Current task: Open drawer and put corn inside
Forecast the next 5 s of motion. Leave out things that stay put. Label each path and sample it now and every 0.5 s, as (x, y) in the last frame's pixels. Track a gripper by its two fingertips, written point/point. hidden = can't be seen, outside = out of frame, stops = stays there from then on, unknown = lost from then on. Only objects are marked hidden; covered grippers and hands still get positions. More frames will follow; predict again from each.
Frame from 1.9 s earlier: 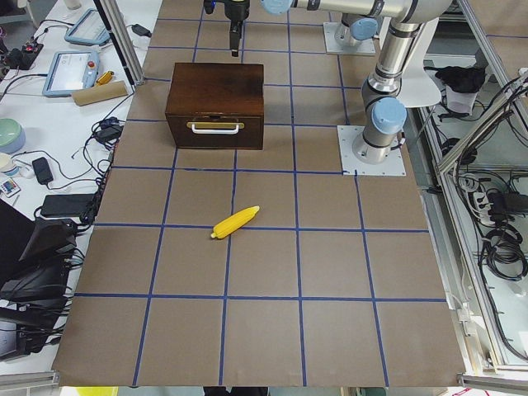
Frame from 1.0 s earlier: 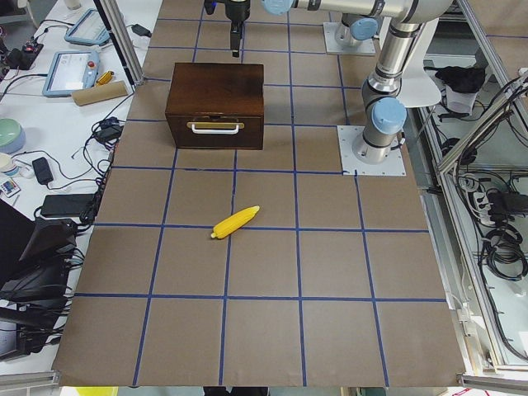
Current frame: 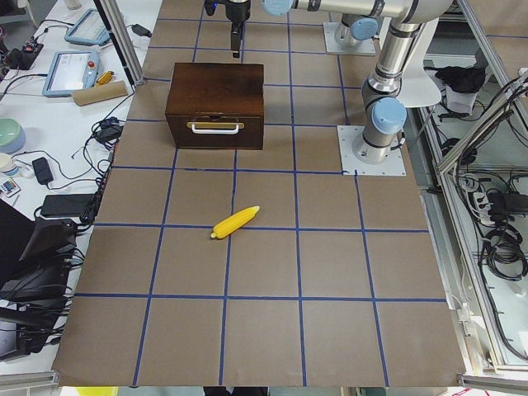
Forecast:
robot's left gripper: (237, 58)/(240, 41) (237, 59)/(240, 42) (231, 79)/(232, 61) (229, 121)/(227, 99) (227, 151)/(228, 128) (222, 154)/(223, 130) stops

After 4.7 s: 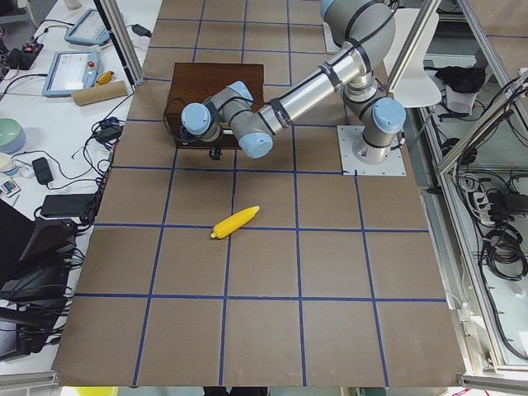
wooden drawer with white handle: (215, 110) (215, 110) (215, 110) (215, 111) (215, 113) (215, 116) (215, 120) (215, 123) (215, 126) (215, 128) (215, 131)
robot's left gripper: (220, 153)/(221, 130) (221, 154)/(222, 131) (220, 155)/(222, 132) (220, 156)/(221, 133) (220, 159)/(222, 136) (221, 162)/(222, 140) (222, 167)/(222, 144) (224, 173)/(224, 149) (225, 176)/(224, 153) (225, 179)/(225, 156) (226, 183)/(226, 159)

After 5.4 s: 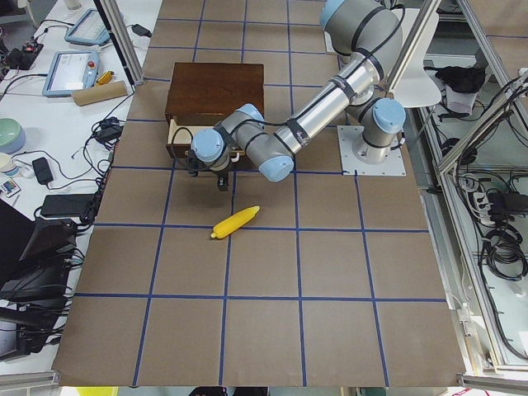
robot's left gripper: (227, 184)/(226, 161) (227, 186)/(227, 163) (228, 188)/(227, 164) (225, 184)/(226, 160) (230, 190)/(231, 165) (233, 221)/(232, 197) (230, 238)/(229, 215) (229, 239)/(227, 217) (230, 241)/(227, 218) (231, 242)/(228, 219) (230, 241)/(228, 224)

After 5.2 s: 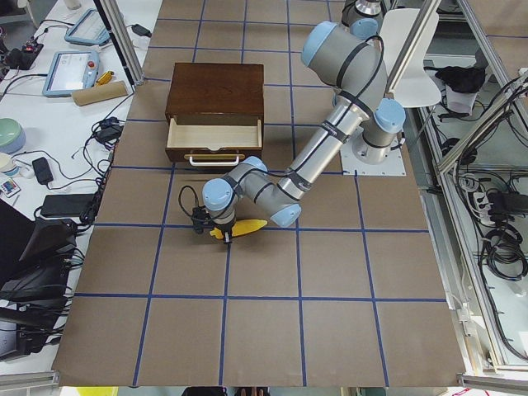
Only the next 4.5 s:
yellow corn cob: (238, 229) (234, 211) (230, 194) (227, 177) (222, 159) (217, 142) (213, 130) (212, 135) (211, 140) (210, 144)
robot's left gripper: (229, 238)/(228, 228) (228, 238)/(227, 227) (224, 225)/(224, 219) (213, 183)/(213, 181) (203, 143)/(203, 142) (203, 136)/(203, 134) (202, 136)/(205, 119) (212, 109)/(215, 88) (234, 80)/(235, 62) (245, 71)/(244, 54)

